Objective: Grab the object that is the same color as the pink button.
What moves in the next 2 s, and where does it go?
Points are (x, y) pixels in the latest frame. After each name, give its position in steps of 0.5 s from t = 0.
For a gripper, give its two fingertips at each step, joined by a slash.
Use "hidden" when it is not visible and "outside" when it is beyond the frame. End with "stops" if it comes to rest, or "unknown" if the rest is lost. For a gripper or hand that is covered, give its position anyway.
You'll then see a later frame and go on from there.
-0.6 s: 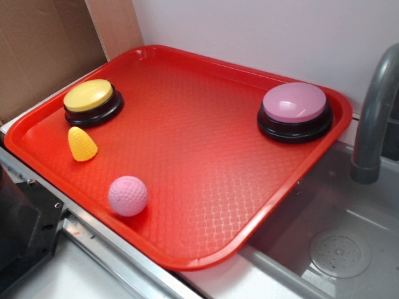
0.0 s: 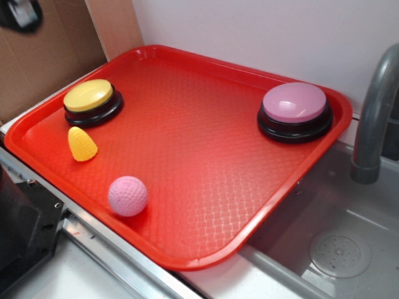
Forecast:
pink golf ball: (128, 196) (128, 196) (128, 196) (126, 193) (116, 175)
robot's right gripper: outside/(30, 25) (63, 111)/(94, 130) (99, 184)/(133, 207) (105, 206)/(135, 226) (104, 190)/(124, 202)

